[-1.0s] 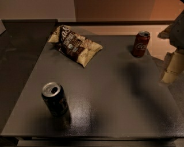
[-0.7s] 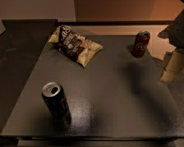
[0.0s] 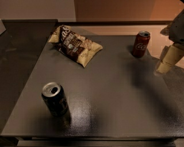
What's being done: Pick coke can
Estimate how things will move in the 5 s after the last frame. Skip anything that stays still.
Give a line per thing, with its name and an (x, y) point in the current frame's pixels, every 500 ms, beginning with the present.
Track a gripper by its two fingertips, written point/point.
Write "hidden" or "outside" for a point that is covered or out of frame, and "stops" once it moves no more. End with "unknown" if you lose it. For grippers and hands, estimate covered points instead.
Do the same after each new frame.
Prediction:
red coke can: (141, 44) (141, 44) (141, 44) (141, 44) (141, 44) (141, 44) (141, 44) (141, 44) (142, 42) (142, 38) (143, 30)
robot gripper: (157, 74)/(161, 32) (154, 68)/(164, 31) (150, 60)/(161, 31) (146, 54)/(158, 32) (143, 52)/(153, 32) (139, 49)/(149, 32) (137, 47)/(146, 32) (137, 45)/(143, 34) (138, 42)/(141, 37) (138, 38)/(141, 33) (139, 32)/(142, 26)

